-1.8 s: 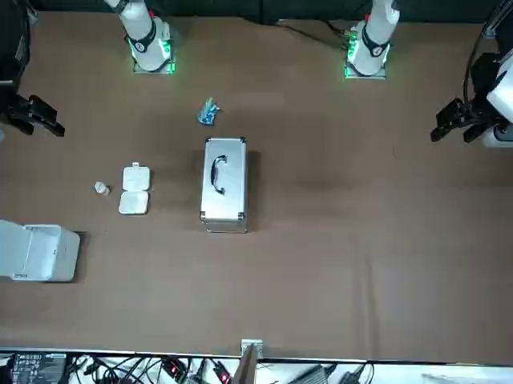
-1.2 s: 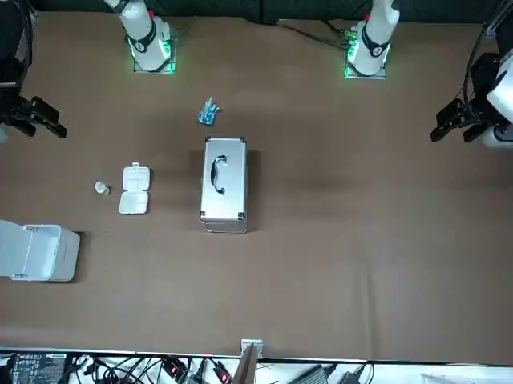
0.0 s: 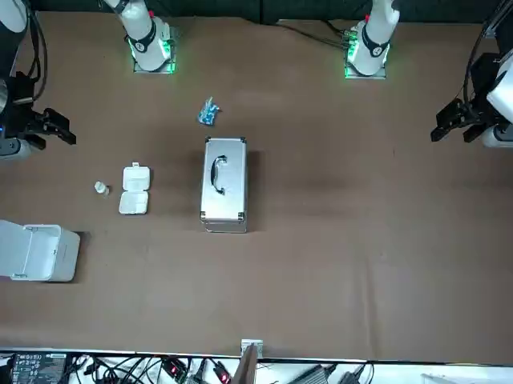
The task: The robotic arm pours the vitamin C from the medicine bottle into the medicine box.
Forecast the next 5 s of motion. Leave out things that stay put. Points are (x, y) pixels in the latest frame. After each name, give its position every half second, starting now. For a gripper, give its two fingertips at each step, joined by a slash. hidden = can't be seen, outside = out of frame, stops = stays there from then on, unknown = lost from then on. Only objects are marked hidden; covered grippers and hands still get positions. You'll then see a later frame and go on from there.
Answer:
left gripper: (75, 143)/(44, 147) (71, 148)/(43, 158) (70, 153)/(44, 168) (69, 153)/(48, 175) (73, 152)/(57, 178) (77, 153)/(63, 180) (81, 157)/(69, 184) (87, 162)/(74, 188) (92, 167)/(80, 193) (96, 169)/(84, 194) (100, 171)/(88, 195)

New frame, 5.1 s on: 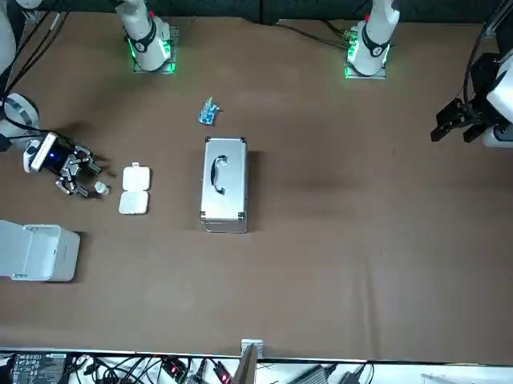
left gripper: (100, 171)/(88, 195) (102, 173)/(90, 197) (104, 175)/(92, 199) (106, 177)/(94, 200) (106, 178)/(94, 200) (106, 178)/(95, 200) (107, 180)/(96, 200) (107, 181)/(98, 199) (107, 183)/(99, 198) stops

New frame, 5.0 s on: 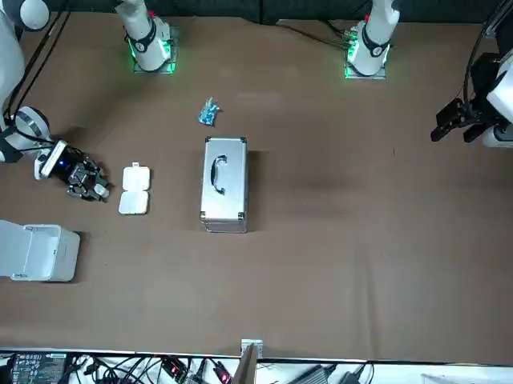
small white medicine bottle: (102, 191) (101, 192) (97, 196) (98, 199) (102, 200) (106, 201) (107, 197) (103, 192) (106, 194) (110, 196) (114, 197)
left gripper: (107, 186)/(102, 198) (106, 188)/(101, 200) (103, 191)/(97, 204) (102, 193)/(98, 207) (107, 194)/(103, 208) (112, 195)/(107, 210) (113, 190)/(109, 205) (109, 186)/(105, 201) (112, 188)/(108, 203) (115, 189)/(113, 204) (118, 190)/(115, 206)

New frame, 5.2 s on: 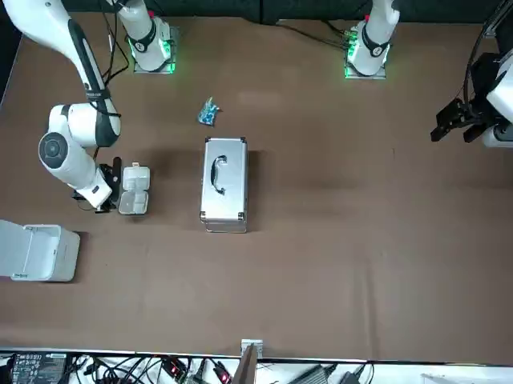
small white medicine bottle: (115, 198) (121, 198) (127, 197) (131, 197) (133, 198) hidden hidden hidden hidden (124, 196) (117, 190)
left gripper: (119, 191)/(115, 206) (124, 191)/(121, 206) (130, 190)/(127, 206) (134, 190)/(131, 206) (136, 191)/(133, 206) (137, 191)/(134, 206) (137, 191)/(134, 206) (138, 191)/(134, 206) (134, 192)/(131, 206) (129, 189)/(126, 204) (123, 183)/(120, 199)

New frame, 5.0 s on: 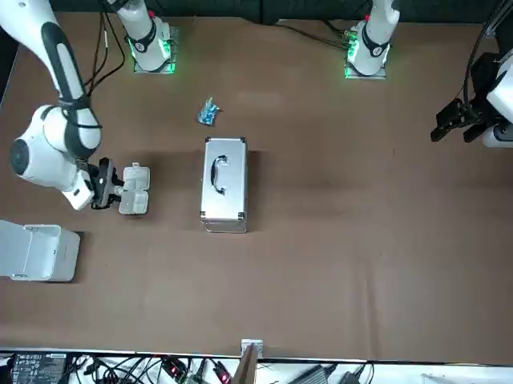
small white medicine bottle: (117, 190) (112, 183) (104, 182) (98, 180) (96, 179) (99, 182) (101, 185) (102, 188) (105, 190) stops
left gripper: (123, 183)/(120, 199) (118, 176)/(114, 192) (110, 176)/(104, 191) (104, 175)/(97, 189) (102, 174)/(95, 187) (105, 177)/(97, 190) (107, 180)/(99, 193) (109, 183)/(100, 196) (111, 185)/(101, 199) (113, 187)/(102, 202) (111, 183)/(99, 204)

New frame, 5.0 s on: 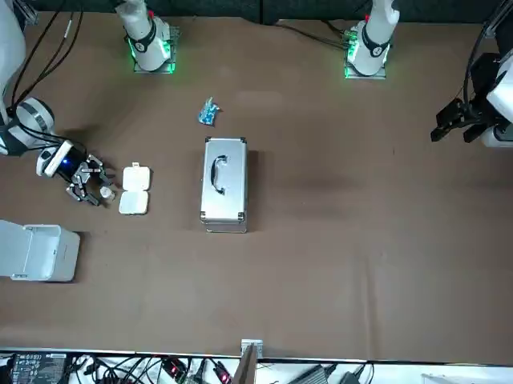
left gripper: (111, 183)/(99, 204) (104, 175)/(91, 197) (93, 166)/(83, 192) (91, 161)/(78, 184) (90, 167)/(72, 186) (90, 172)/(66, 185) (90, 159)/(64, 167) (83, 143)/(54, 147) (75, 130)/(43, 132) (70, 126)/(39, 126) (68, 126)/(36, 126)

